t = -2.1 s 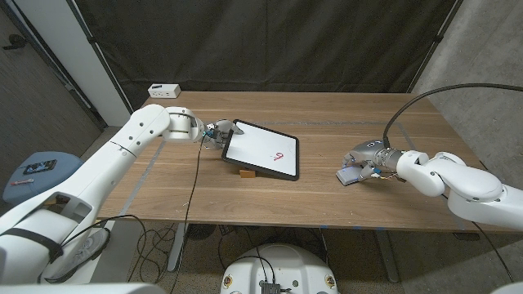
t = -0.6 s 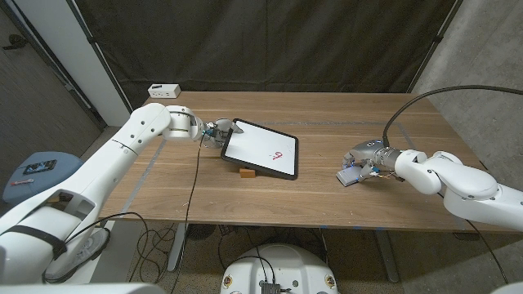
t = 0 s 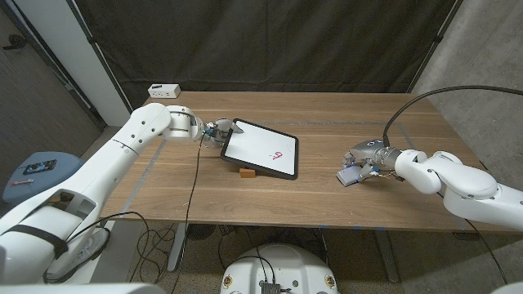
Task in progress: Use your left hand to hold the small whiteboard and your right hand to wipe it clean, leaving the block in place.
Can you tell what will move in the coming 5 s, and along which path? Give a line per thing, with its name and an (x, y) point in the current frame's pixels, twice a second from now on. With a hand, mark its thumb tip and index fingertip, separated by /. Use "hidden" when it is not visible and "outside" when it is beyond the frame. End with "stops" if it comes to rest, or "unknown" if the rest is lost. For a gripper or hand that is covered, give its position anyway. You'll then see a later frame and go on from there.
grey whiteboard eraser: (351, 175) (352, 173) (353, 171) (354, 169) (354, 167) (354, 164) (353, 161) (352, 158) (351, 154) (350, 152) (346, 151)
right robot hand: (359, 179)/(344, 167) (359, 177)/(345, 165) (360, 174)/(346, 162) (361, 172)/(347, 160) (361, 169)/(347, 157) (359, 166)/(347, 153) (357, 163)/(347, 150) (356, 160)/(347, 147) (354, 157)/(347, 144) (352, 154)/(347, 141) (347, 153)/(344, 141)

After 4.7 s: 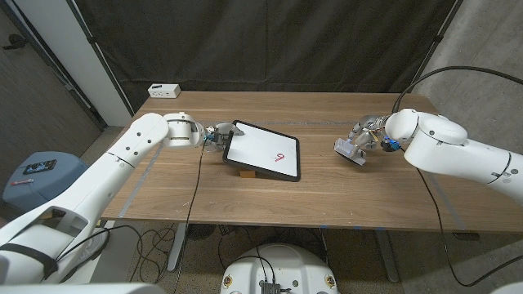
grey whiteboard eraser: (350, 152) (343, 151) (337, 150) (333, 147) (331, 148) (328, 147) (325, 144) (322, 143) (318, 142) (314, 142) (310, 141)
right robot hand: (351, 154)/(347, 141) (344, 153)/(342, 140) (338, 151)/(336, 139) (334, 149)/(333, 137) (332, 149)/(331, 137) (329, 148)/(329, 136) (326, 146)/(326, 134) (322, 145)/(323, 133) (318, 144)/(319, 131) (314, 143)/(315, 131) (310, 143)/(311, 131)

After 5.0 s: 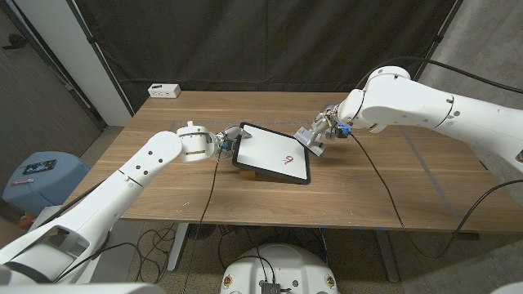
grey whiteboard eraser: (310, 141) (304, 143) (299, 145) (294, 147) (291, 149) (286, 151) (283, 152) (282, 154) (282, 156) stops
right robot hand: (310, 143)/(311, 131) (304, 145)/(305, 133) (299, 147)/(300, 135) (294, 149)/(295, 137) (291, 151)/(292, 138) (286, 152)/(287, 140) (283, 154)/(285, 141) (281, 155)/(284, 143) (281, 157)/(284, 146) stops

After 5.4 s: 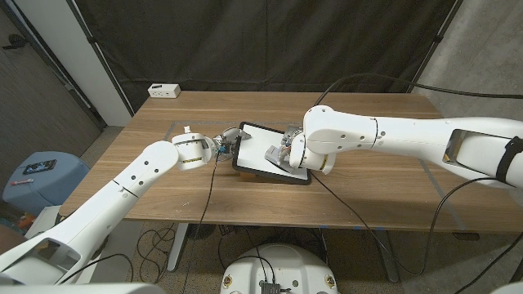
grey whiteboard eraser: (282, 160) (283, 159) (284, 158) (285, 159) (286, 159) (287, 159) (288, 159) (291, 159) (294, 158) (297, 157) (300, 156)
right robot hand: (280, 161)/(284, 149) (282, 160)/(286, 148) (284, 159)/(287, 148) (285, 160)/(288, 149) (286, 160)/(288, 149) (287, 160)/(289, 149) (288, 160)/(291, 149) (291, 159)/(294, 149) (294, 159)/(296, 147) (297, 158)/(299, 146) (301, 157)/(303, 145)

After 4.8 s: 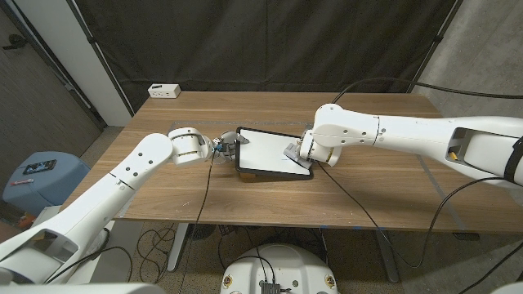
grey whiteboard eraser: (298, 156) (303, 156) (306, 156) (309, 155) (309, 155) (310, 155) (312, 150) (318, 149) (324, 148) (332, 148) (337, 150)
right robot hand: (299, 157)/(301, 145) (303, 157)/(306, 145) (306, 157)/(308, 145) (309, 156)/(311, 145) (309, 155)/(312, 144) (310, 156)/(312, 144) (312, 151)/(314, 139) (318, 149)/(320, 138) (325, 149)/(326, 137) (332, 149)/(332, 137) (338, 151)/(338, 139)

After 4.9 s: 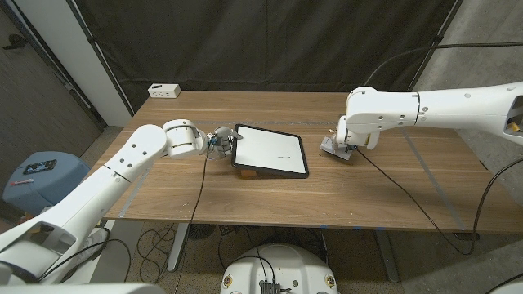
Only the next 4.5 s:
grey whiteboard eraser: (336, 149) (341, 155) (344, 146) (346, 155) (346, 161) (346, 163) (345, 160) (345, 148) (352, 130) (358, 117)
right robot hand: (337, 149)/(337, 138) (341, 156)/(341, 144) (344, 147)/(344, 136) (346, 156)/(345, 144) (347, 162)/(345, 149) (347, 164)/(345, 152) (346, 161)/(343, 149) (347, 149)/(344, 137) (354, 131)/(348, 120) (362, 118)/(353, 107)

